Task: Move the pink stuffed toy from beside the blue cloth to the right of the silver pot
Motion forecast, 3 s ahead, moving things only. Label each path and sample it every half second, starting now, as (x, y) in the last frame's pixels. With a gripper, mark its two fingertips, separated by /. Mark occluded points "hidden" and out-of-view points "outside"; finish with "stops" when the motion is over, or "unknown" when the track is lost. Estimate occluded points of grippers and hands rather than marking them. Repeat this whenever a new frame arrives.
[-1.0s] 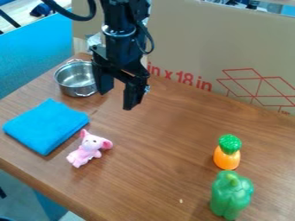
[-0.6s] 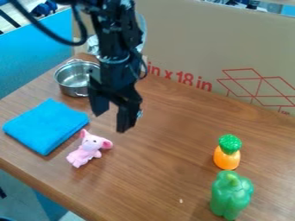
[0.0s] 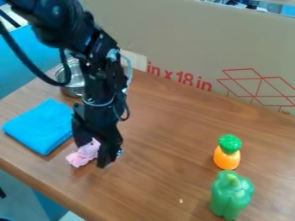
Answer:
pink stuffed toy: (88, 148) (84, 148) (83, 148) (104, 119) (125, 107) (133, 104) (145, 107)
robot gripper: (83, 146)/(103, 166) (79, 150)/(95, 161) (81, 150)/(93, 158) (101, 121)/(114, 128) (121, 108)/(133, 114) (129, 106)/(141, 112) (134, 110)/(153, 119)

